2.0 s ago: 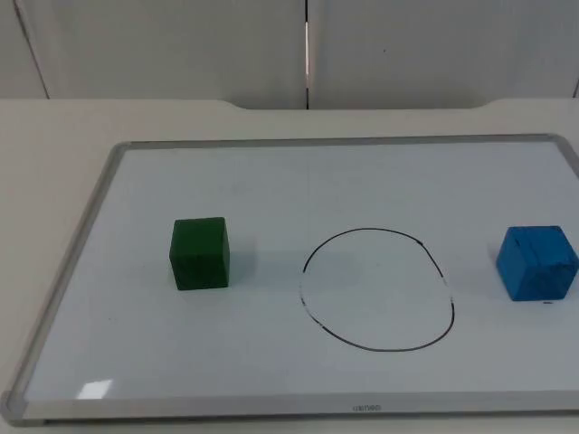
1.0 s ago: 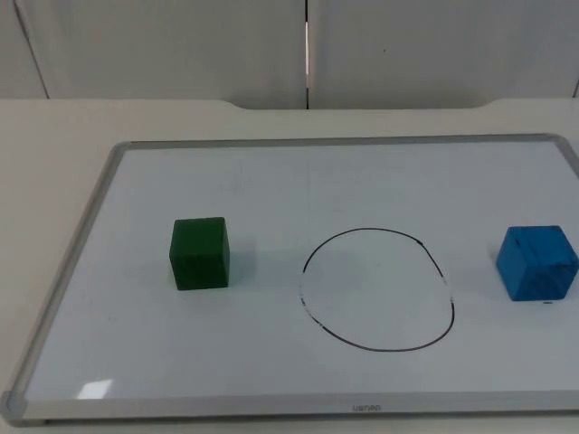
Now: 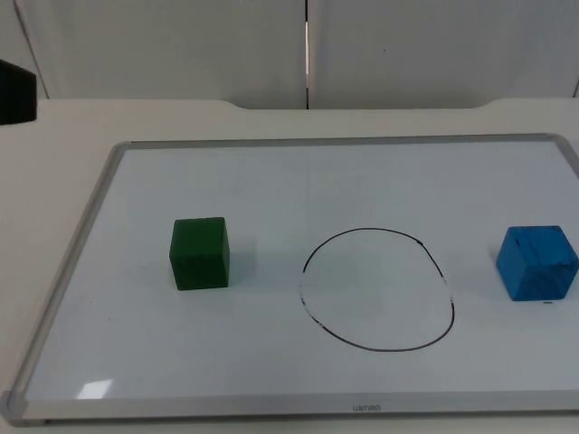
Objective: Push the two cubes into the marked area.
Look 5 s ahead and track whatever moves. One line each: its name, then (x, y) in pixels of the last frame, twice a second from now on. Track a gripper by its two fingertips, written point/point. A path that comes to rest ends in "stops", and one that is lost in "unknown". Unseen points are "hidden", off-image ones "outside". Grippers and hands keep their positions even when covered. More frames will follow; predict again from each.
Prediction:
green cube: (200, 253) (200, 253) (200, 253) (200, 253) (200, 253) (200, 253) (200, 253) (200, 253) (215, 256) (231, 260) (242, 263)
left gripper: (35, 108)/(35, 86) (119, 166)/(120, 148) (131, 195)/(132, 178) (143, 224)/(144, 208) (145, 242)/(147, 227) (151, 255)/(153, 241) (159, 264)/(162, 251) (166, 263)/(169, 251) (184, 261)/(187, 248) (201, 265)/(203, 252) (213, 272)/(215, 260)

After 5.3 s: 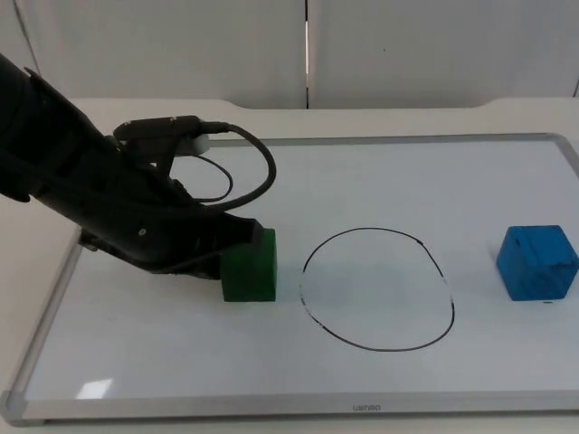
green cube: (248, 265) (259, 266) (271, 268) (278, 269) (286, 270) (293, 271) (296, 271) (316, 275) (317, 275) (333, 276) (341, 276)
left gripper: (220, 277)/(223, 264) (229, 277)/(232, 264) (240, 278)/(243, 266) (247, 277)/(250, 264) (254, 278)/(257, 265) (256, 276)/(260, 263) (261, 275)/(265, 262) (280, 285)/(284, 272) (278, 280)/(282, 268) (298, 288)/(302, 276) outside

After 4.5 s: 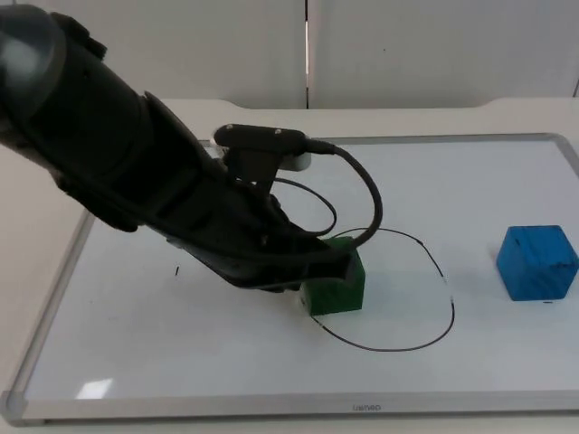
green cube: (333, 276) (341, 276) (350, 277) (358, 278) stops

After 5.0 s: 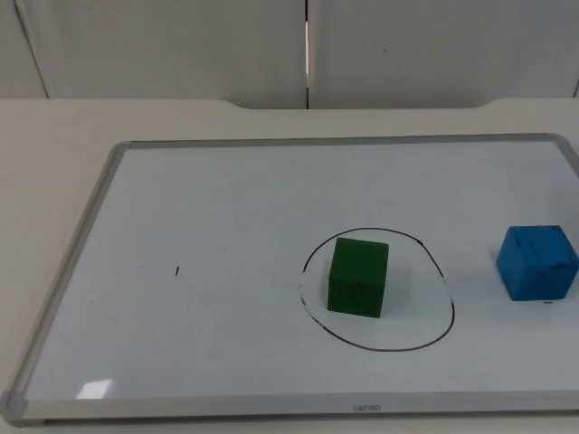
blue cube: (537, 263) (537, 263) (537, 263) (537, 263) (527, 263) (516, 263) (495, 266) (474, 270) (463, 271) (449, 273) (425, 275)
right gripper: outside outside outside outside outside (550, 260)/(543, 242) (532, 263)/(524, 245) (511, 265)/(503, 249) (499, 268)/(492, 251) (485, 270)/(477, 254) (460, 271)/(454, 256)

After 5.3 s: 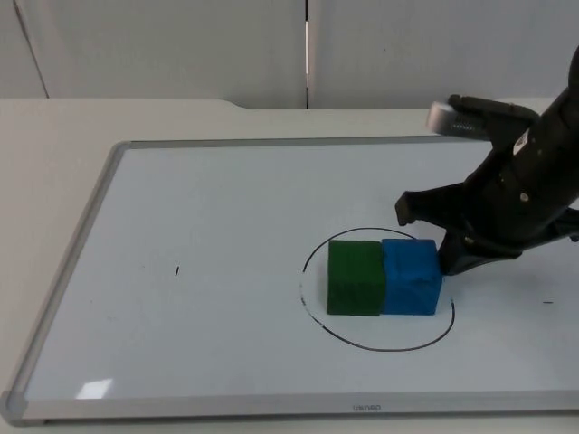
right gripper: (445, 272)/(440, 257) (467, 262)/(460, 249) (539, 47)/(533, 31) outside outside outside outside outside outside outside outside

